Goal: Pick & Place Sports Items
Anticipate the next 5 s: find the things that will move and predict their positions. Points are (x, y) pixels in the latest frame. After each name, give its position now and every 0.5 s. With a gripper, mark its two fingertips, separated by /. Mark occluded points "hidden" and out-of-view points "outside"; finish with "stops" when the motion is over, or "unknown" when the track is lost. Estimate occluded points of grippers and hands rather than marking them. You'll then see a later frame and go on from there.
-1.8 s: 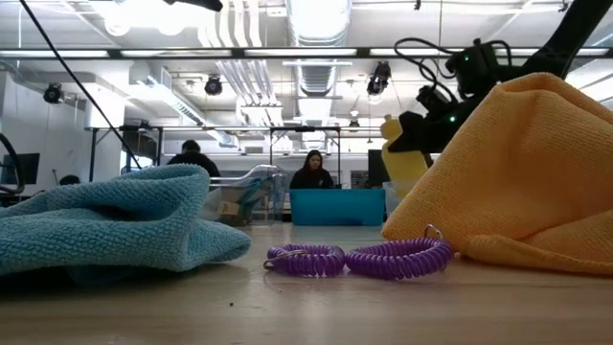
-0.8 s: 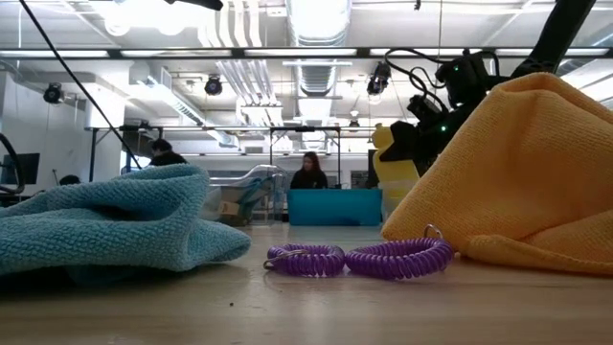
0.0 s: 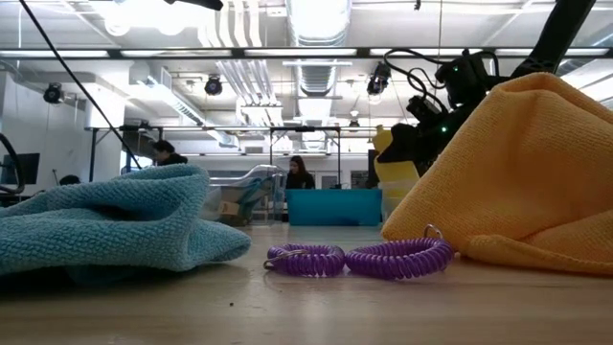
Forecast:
yellow water bottle: (397, 174) (397, 177) (412, 185) stops
robot's right gripper: (378, 160)/(397, 160) (380, 166)/(398, 164) (382, 165)/(400, 164) (379, 135)/(389, 137) (372, 140)/(379, 138) (367, 168)/(373, 164) (374, 171)/(379, 164) (375, 174)/(379, 167) (374, 180)/(379, 172) (374, 179)/(377, 173) (373, 174)/(375, 170)

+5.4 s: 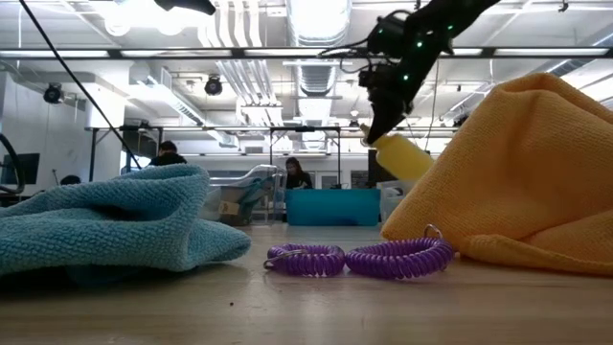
yellow water bottle: (409, 163) (403, 151) (397, 164) (396, 169) (395, 175) stops
robot's left gripper: (214, 13)/outside (214, 13)/outside (218, 17)/outside (218, 16)/outside (217, 16)/outside (217, 16)/outside (216, 17)/outside (216, 17)/outside (216, 18)/outside (224, 29)/(216, 2) (234, 36)/(228, 6)
robot's right gripper: (369, 141)/(374, 139) (382, 109)/(390, 111) (381, 122)/(392, 126) (375, 139)/(388, 141) (376, 139)/(389, 142) (371, 140)/(395, 144) (376, 134)/(401, 137) (392, 93)/(414, 97) outside/(407, 23) outside/(457, 16) outside/(511, 50)

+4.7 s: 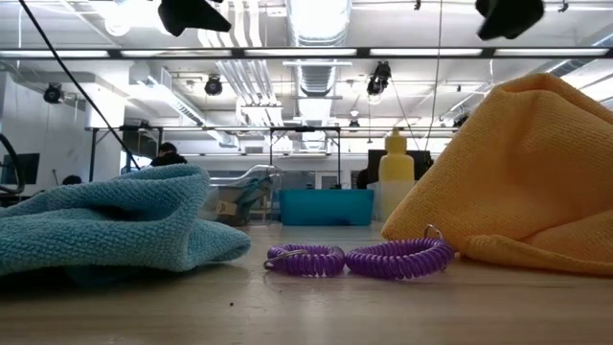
orange towel: (529, 187) (529, 187) (529, 188) (514, 170) (450, 106) (404, 106) (359, 111) (317, 114) (306, 114) (314, 120) (317, 120)
robot's left gripper: (230, 28)/(223, 1) (236, 31)/outside (228, 27)/outside (224, 45)/(210, 2) (238, 18)/outside outside (247, 10)/outside (270, 56)/(272, 39) (285, 78)/(302, 69) (291, 91)/(310, 82) (304, 88)/(316, 77)
robot's right gripper: outside/(482, 38) (573, 31)/(516, 65) (550, 94)/(529, 99) (533, 91)/(532, 91) outside (407, 18)/(407, 18) (336, 10)/(336, 10) (314, 27)/(314, 27) (306, 21)/(306, 21) (307, 27)/(308, 27) (308, 28)/(308, 28)

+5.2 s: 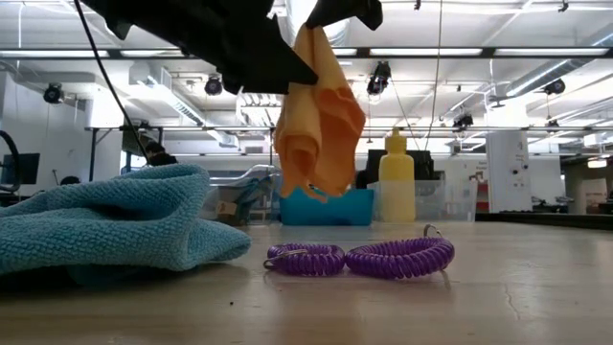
orange towel: (319, 120) (320, 122) (312, 124) (279, 117) (226, 119) (204, 98) (215, 69) (225, 67) (223, 93) (240, 113) (258, 134)
robot's left gripper: (303, 90)/(315, 79) (302, 92)/(314, 81) (306, 89)/(306, 88) (269, 67)/(269, 67) (228, 81)/(228, 81) (200, 60)/(200, 60) outside outside (219, 77)/(219, 77) (247, 87)/(247, 87) (255, 120)/(255, 120)
robot's right gripper: (308, 28)/(308, 28) (308, 30)/(309, 30) (309, 31)/(309, 31) (308, 22)/(309, 24) (306, 0)/(311, 24) outside/(312, 14) outside outside/(294, 17) (309, 10)/(304, 41) (330, 55)/(321, 80) (329, 55)/(321, 80)

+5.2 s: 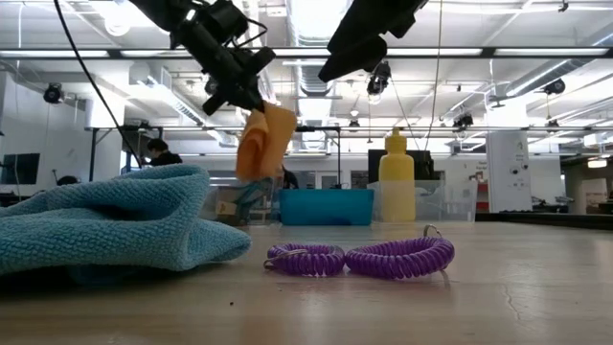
orange towel: (264, 142) (248, 163) (230, 158) (214, 159) (206, 162) (201, 164) (195, 167) (207, 173) (218, 180) (228, 186) (228, 182)
robot's left gripper: (266, 114)/(266, 114) (236, 152)/(236, 152) (218, 132)/(218, 132) (206, 136)/(206, 136) (189, 129)/(189, 129) (187, 119)/(187, 119) (202, 137)/(202, 137) (223, 164)/(223, 164) (239, 168)/(238, 173) (250, 168)/(249, 179) (251, 135)/(253, 147)
robot's right gripper: (328, 54)/(320, 80) (328, 54)/(320, 80) (328, 55)/(319, 79) (329, 57)/(320, 81) (329, 58)/(320, 81) (332, 68)/(323, 90) stops

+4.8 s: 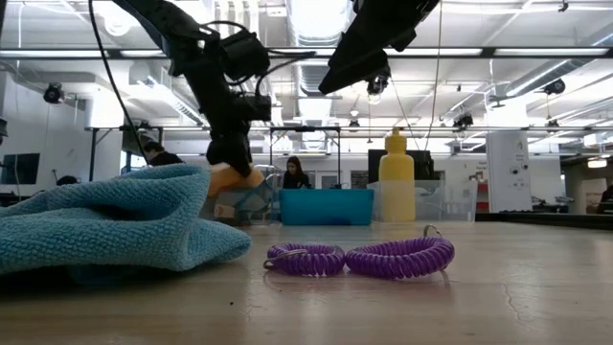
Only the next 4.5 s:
purple coil wristband: (399, 258) (399, 258) (399, 258) (399, 258) (399, 258) (399, 258) (399, 258) (399, 258) (398, 259) (385, 260)
robot's left gripper: (251, 160)/(250, 173) (242, 89)/(246, 95) (233, 58)/(233, 46) (222, 44)/(220, 13) (231, 47)/(229, 9) (233, 58)/(231, 20) (236, 59)/(233, 25) (235, 69)/(232, 36) stops
robot's right gripper: (329, 70)/(320, 92) (329, 71)/(320, 92) outside/(403, 43) (422, 6)/(382, 64) (493, 37)/(423, 101) (470, 58)/(414, 107) (486, 96)/(426, 129) (453, 156)/(388, 165) (435, 240)/(390, 225) (403, 343)/(373, 303)

